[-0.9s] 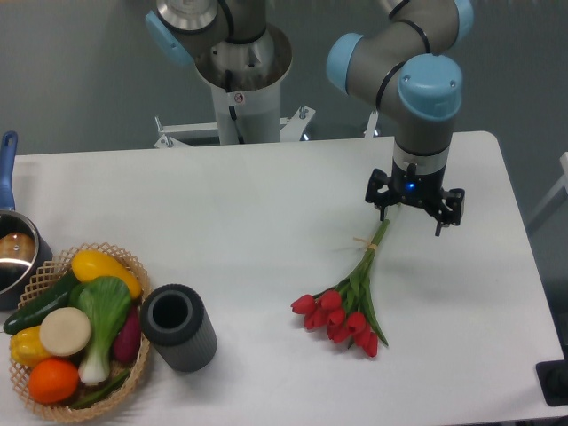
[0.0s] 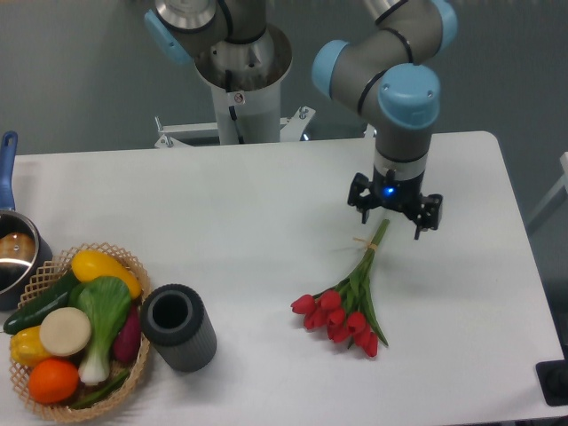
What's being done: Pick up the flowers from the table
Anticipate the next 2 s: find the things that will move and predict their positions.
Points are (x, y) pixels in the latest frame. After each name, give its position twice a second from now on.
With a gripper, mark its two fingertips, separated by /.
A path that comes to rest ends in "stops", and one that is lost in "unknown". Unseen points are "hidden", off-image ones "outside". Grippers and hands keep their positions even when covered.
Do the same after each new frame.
gripper: (416, 234)/(368, 219) (377, 265)/(333, 246) (370, 290)/(328, 270) (356, 290)/(339, 282) (374, 276)/(374, 276)

